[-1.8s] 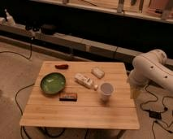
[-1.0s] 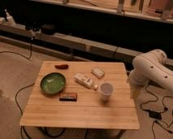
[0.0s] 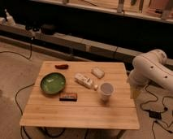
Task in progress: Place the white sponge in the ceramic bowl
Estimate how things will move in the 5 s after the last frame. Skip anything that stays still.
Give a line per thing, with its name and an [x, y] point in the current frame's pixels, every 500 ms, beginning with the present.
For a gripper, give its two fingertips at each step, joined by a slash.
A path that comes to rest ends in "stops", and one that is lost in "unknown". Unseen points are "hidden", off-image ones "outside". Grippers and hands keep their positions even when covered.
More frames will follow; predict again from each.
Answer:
robot's right gripper: [133, 100]/[129, 83] [133, 100]/[129, 83] [133, 100]/[129, 84] [134, 94]/[130, 79] [130, 86]/[126, 71] [121, 78]/[118, 64] [115, 76]/[111, 63] [115, 77]/[110, 64] [115, 77]/[110, 64] [110, 76]/[105, 63] [110, 78]/[104, 66]

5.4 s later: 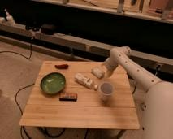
white sponge: [98, 73] [98, 73] [98, 73] [97, 72] [93, 68] [86, 61] [74, 63] [64, 66] [60, 69] [57, 70] [57, 71]
robot's right gripper: [107, 79]/[102, 67] [106, 80]/[100, 69] [104, 78]/[100, 71] [102, 75]/[101, 74] [100, 69]/[100, 69] [91, 64]/[91, 64] [80, 65]/[79, 65] [71, 68]/[71, 68] [66, 71]/[65, 70] [66, 74]/[60, 69] [71, 76]/[57, 67]

